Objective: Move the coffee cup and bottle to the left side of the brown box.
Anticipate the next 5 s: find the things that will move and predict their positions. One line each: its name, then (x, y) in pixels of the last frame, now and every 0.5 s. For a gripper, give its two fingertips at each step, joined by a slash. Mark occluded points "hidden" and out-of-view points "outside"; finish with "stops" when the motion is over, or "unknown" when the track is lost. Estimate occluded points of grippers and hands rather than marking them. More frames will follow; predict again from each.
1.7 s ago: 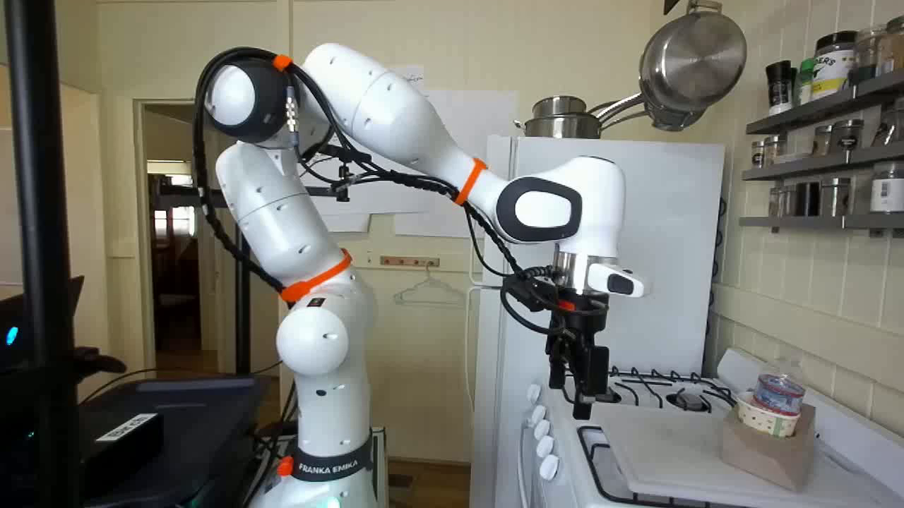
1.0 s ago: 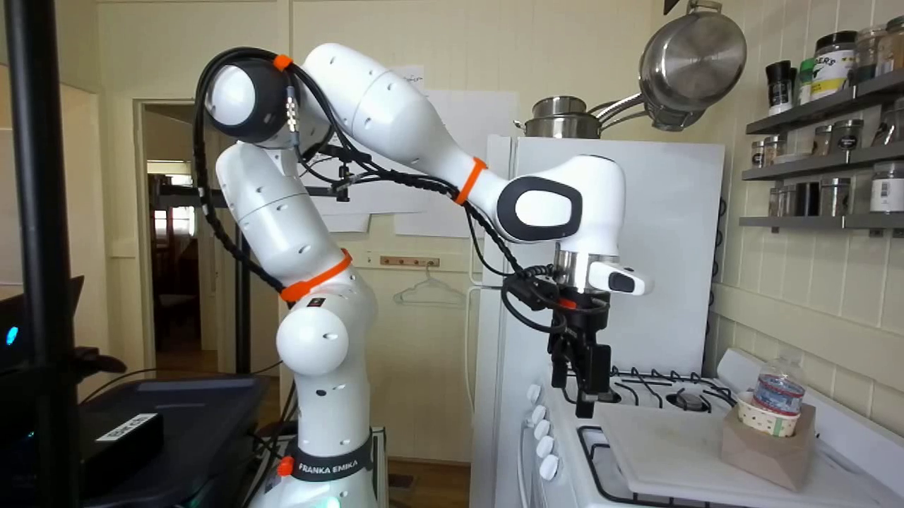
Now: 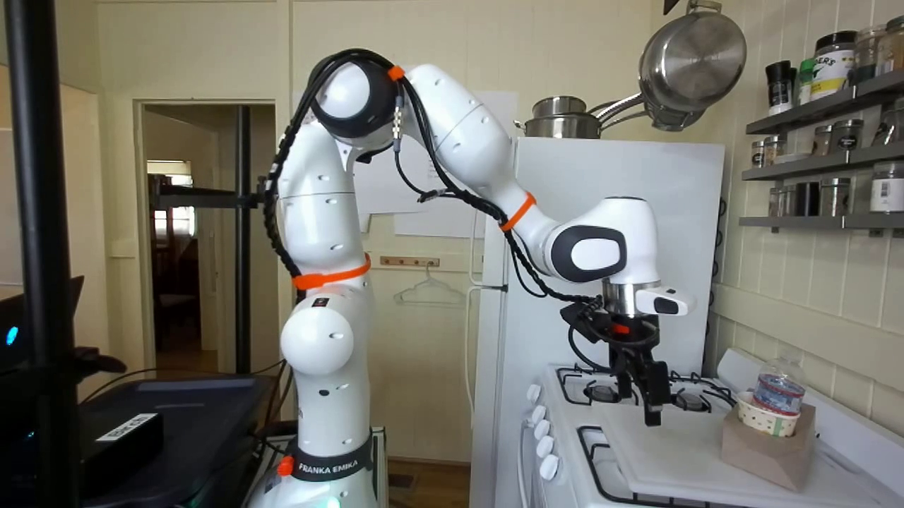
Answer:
brown cardboard box: (768, 445) (768, 445) (768, 445) (768, 445) (768, 445) (768, 445) (769, 445) (770, 445) (770, 447) (746, 428) (750, 431)
gripper: (653, 425)/(626, 400) (652, 438)/(634, 412) (676, 432)/(673, 405) (701, 427)/(697, 400) (728, 427)/(723, 400) (739, 417)/(735, 390) (742, 420)/(745, 392) (745, 428)/(751, 405) (749, 422)/(751, 413) (753, 422)/(753, 421) (761, 426)/(761, 425)

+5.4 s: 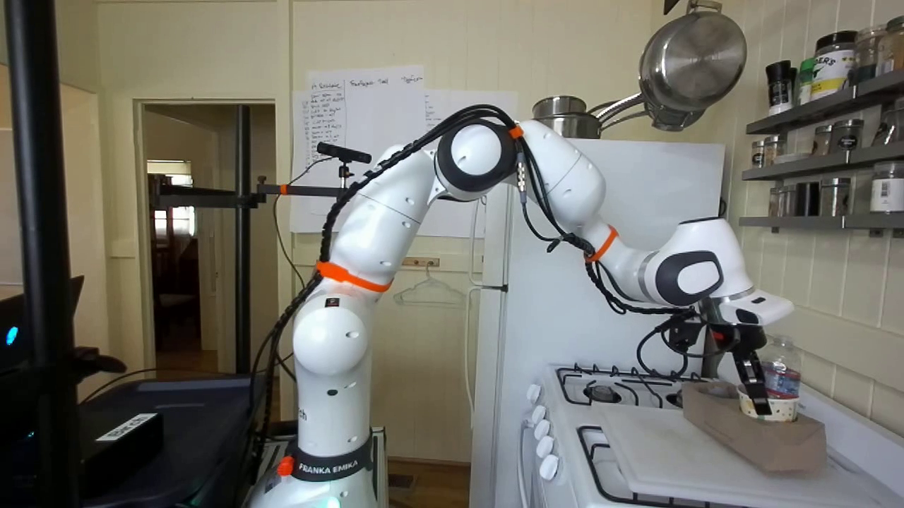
patterned paper coffee cup: (767, 416) (771, 398) (771, 385) (780, 394) (778, 416) (785, 413) (796, 391) (804, 373) (806, 373) (799, 373) (775, 381)
clear plastic water bottle: (778, 382) (780, 366) (778, 353) (787, 360) (787, 382) (789, 380) (799, 356) (804, 336) (803, 336) (798, 336) (778, 346)
brown cardboard box: (754, 428) (761, 413) (761, 402) (768, 415) (760, 432) (766, 433) (786, 419) (801, 408) (818, 450) stops
gripper: (765, 415)/(765, 414) (770, 396)/(769, 395) (771, 383)/(770, 383) (784, 388)/(783, 387) (784, 415)/(783, 415) (788, 412)/(788, 412) (804, 386)/(803, 385) (808, 364)/(807, 364) (811, 361)/(810, 360) (802, 362)/(802, 361) (779, 371)/(778, 371)

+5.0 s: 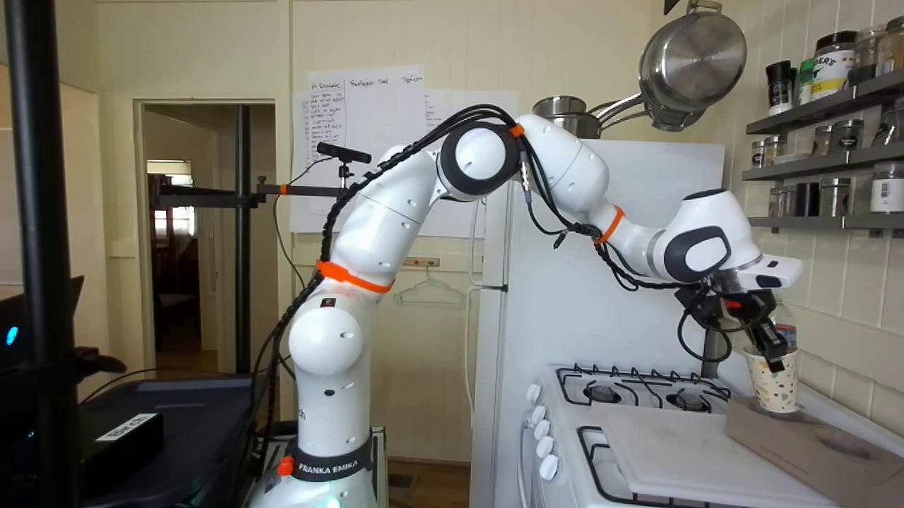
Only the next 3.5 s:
patterned paper coffee cup: (775, 381) (774, 384) (773, 392) (770, 408) stops
clear plastic water bottle: (778, 346) (777, 350) (778, 358) (777, 379) (776, 387) stops
gripper: (779, 371)/(778, 371) (778, 375)/(777, 375) (780, 384)/(779, 384) (776, 395)/(776, 394) (786, 396)/(773, 383) (787, 391)/(766, 370) (757, 395)/(737, 374) (736, 386)/(713, 365)

